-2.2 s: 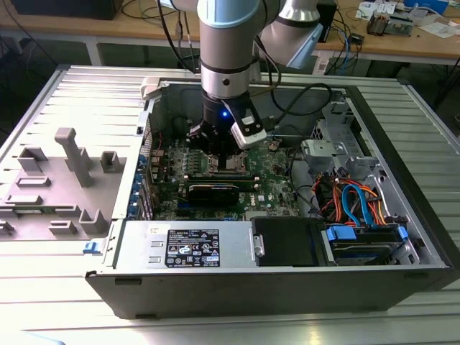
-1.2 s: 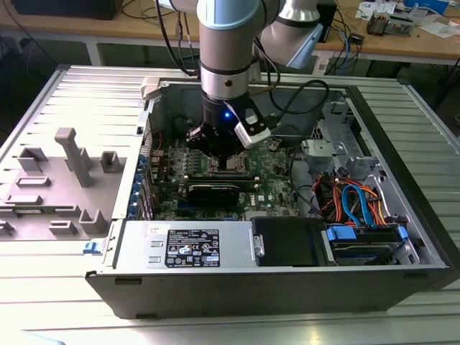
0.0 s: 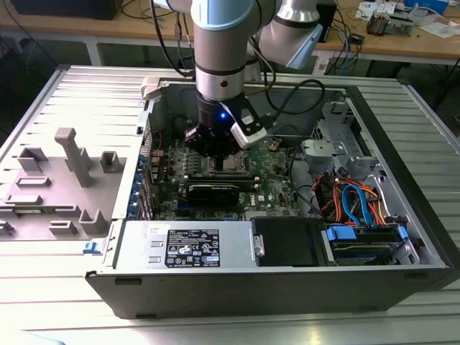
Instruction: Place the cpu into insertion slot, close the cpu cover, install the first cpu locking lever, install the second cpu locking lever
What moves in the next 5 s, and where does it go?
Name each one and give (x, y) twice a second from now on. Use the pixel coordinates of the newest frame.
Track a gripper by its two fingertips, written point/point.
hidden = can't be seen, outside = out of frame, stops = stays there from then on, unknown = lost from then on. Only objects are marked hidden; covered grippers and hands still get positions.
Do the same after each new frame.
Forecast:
gripper: (220, 168)/(219, 168) (218, 169)/(218, 169) (218, 169)/(218, 169) (218, 170)/(218, 170) (217, 170)/(217, 170) (217, 171)/(216, 171) (215, 173)/(215, 173) (214, 173)/(214, 173) (212, 172)/(212, 172) stops

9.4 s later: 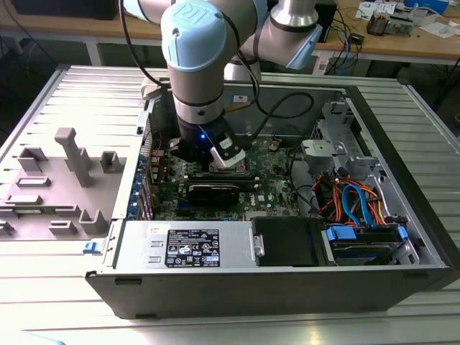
gripper: (206, 169)/(206, 169) (206, 163)/(206, 163) (207, 163)/(206, 163) (208, 163)/(208, 164) (218, 164)/(218, 164) (225, 162)/(225, 162) (226, 161)/(226, 161) (228, 160)/(228, 160) (229, 159)/(229, 159) stops

